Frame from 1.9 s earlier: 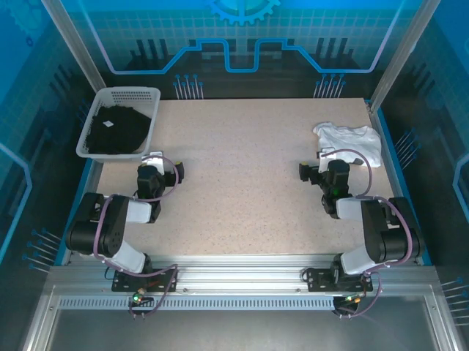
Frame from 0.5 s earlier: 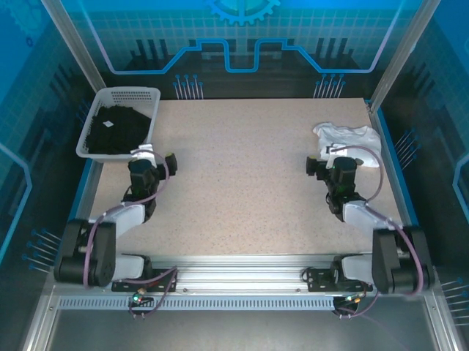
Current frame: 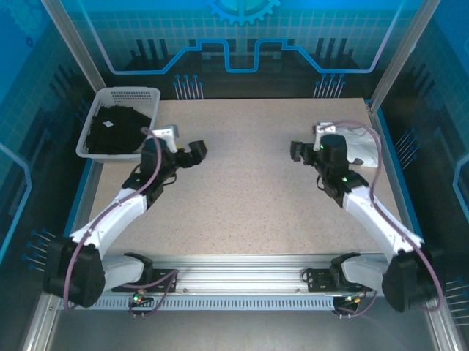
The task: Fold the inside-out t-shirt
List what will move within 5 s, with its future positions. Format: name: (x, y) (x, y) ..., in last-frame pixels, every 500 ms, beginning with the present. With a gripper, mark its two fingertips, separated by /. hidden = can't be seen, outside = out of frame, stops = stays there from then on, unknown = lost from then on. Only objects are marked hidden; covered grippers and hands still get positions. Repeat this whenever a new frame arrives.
black t-shirt: (118, 130) (118, 130) (118, 130) (116, 122) (114, 113) (166, 130) (223, 147) (261, 153) (272, 141) (268, 160) (259, 186)
robot's left gripper: (179, 147)/(201, 143) (132, 148)/(151, 134) (103, 138)/(124, 126) (109, 134)/(114, 132) (96, 69)/(97, 69) (175, 41)/(176, 41) (200, 95)/(218, 93) (200, 194)/(218, 192) (235, 180)/(236, 180) (231, 131)/(231, 131) (209, 155)/(210, 155)
robot's right gripper: (299, 142)/(326, 142) (271, 148)/(295, 142) (265, 151)/(288, 144) (263, 151)/(285, 145) (268, 146)/(293, 139) (286, 140)/(314, 134) (274, 171)/(297, 167) (264, 182)/(283, 182) (283, 141)/(284, 141) (283, 58)/(287, 57) (263, 178)/(280, 172)

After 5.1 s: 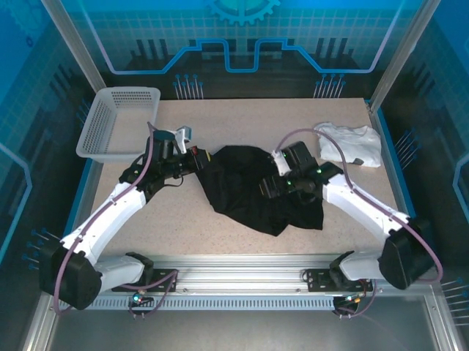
black t-shirt: (258, 189) (259, 180) (259, 149) (232, 156) (238, 160) (242, 155) (255, 156) (256, 159) (256, 159) (253, 157) (252, 156)
robot's left gripper: (208, 156)/(208, 156) (203, 157)/(203, 157) (149, 109)/(150, 109) (115, 96)/(116, 96) (70, 83)/(71, 83) (158, 64)/(167, 61) (176, 133)/(192, 126) (268, 208)/(274, 221) (270, 217)/(270, 218) (268, 199)/(268, 199) (265, 197)/(265, 197)
robot's right gripper: (265, 187)/(282, 180) (285, 199)/(285, 199) (340, 94)/(340, 94) (342, 96)/(342, 96) (399, 95)/(399, 95) (316, 54)/(323, 53) (293, 134)/(307, 133) (313, 165)/(326, 168) (311, 165)/(324, 168) (303, 179)/(316, 181) (277, 204)/(289, 204)

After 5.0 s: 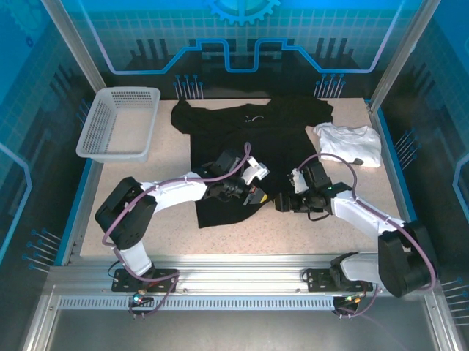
robot's left gripper: (265, 197)/(265, 197) (262, 202)/(263, 203) (259, 205)/(264, 212) (256, 210)/(262, 223) (262, 207)/(263, 209) (259, 202)/(259, 203) (258, 202)/(259, 202) (257, 200)/(259, 200) (257, 199)/(265, 207) (264, 184)/(277, 196) (266, 184)/(266, 184)
robot's right gripper: (277, 205)/(289, 205) (286, 204)/(299, 205) (286, 203)/(299, 205) (290, 200)/(302, 202) (289, 199)/(302, 200) (274, 209)/(289, 206) (268, 205)/(285, 199) (281, 193)/(281, 193) (282, 180)/(282, 180) (282, 180)/(282, 180) (290, 176)/(290, 176)

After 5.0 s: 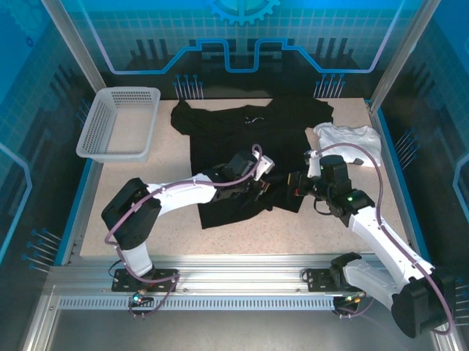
black t-shirt: (250, 155) (250, 153) (250, 152) (249, 157) (252, 174) (247, 168) (243, 164) (238, 165) (239, 167) (241, 170) (243, 173)
robot's left gripper: (266, 184)/(266, 184) (259, 168)/(260, 168) (254, 160)/(255, 160) (261, 156)/(262, 156) (277, 152)/(277, 152) (265, 120)/(265, 120) (217, 104)/(217, 104) (187, 122)/(187, 122) (180, 140)/(185, 138) (216, 156)/(232, 159) (228, 153)/(228, 153)
robot's right gripper: (290, 176)/(290, 176) (264, 199)/(278, 188) (244, 193)/(254, 184) (247, 178)/(257, 171) (245, 171)/(259, 163) (249, 179)/(266, 169) (255, 180)/(255, 180) (246, 158)/(246, 158) (249, 148)/(249, 148) (247, 153)/(247, 153) (251, 154)/(251, 154)

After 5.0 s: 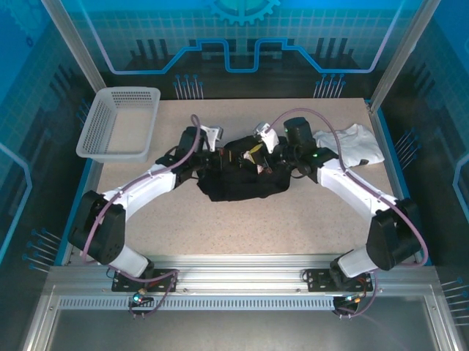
black t-shirt: (243, 173) (245, 175) (246, 177) (247, 179) (245, 178) (236, 147) (238, 165) (239, 173) stops
robot's left gripper: (229, 155)/(229, 155) (215, 142)/(215, 142) (197, 170)/(199, 169) (205, 165)/(219, 164) (222, 162)/(229, 163) (200, 118)/(200, 118) (198, 136)/(203, 134) (208, 164)/(222, 163) (228, 155)/(228, 155) (226, 133)/(228, 133) (220, 167)/(235, 170)
robot's right gripper: (250, 154)/(250, 154) (240, 149)/(240, 149) (260, 144)/(260, 144) (261, 156)/(261, 156) (264, 150)/(264, 150) (286, 141)/(286, 141) (275, 149)/(275, 149) (269, 148)/(269, 148) (270, 149)/(270, 149) (274, 151)/(274, 151) (273, 152)/(273, 152)

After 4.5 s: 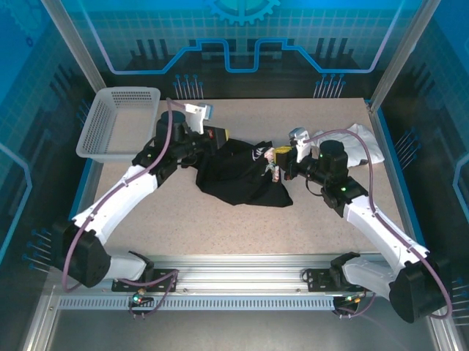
robot's left gripper: (227, 132)/(228, 132) (219, 167)/(234, 170) (238, 150)/(238, 150) (231, 132)/(231, 132) (202, 124)/(203, 124) (222, 135)/(223, 135) (227, 131)/(227, 131) (212, 120)/(212, 120) (210, 117)/(210, 117) (213, 112)/(213, 112) (219, 115)/(219, 115)
robot's right gripper: (274, 151)/(274, 151) (273, 152)/(273, 152) (273, 152)/(273, 152) (282, 141)/(282, 141) (278, 131)/(278, 131) (276, 143)/(285, 139) (237, 184)/(248, 177) (260, 170)/(260, 170) (269, 168)/(271, 167) (253, 175)/(263, 168) (223, 170)/(230, 166)

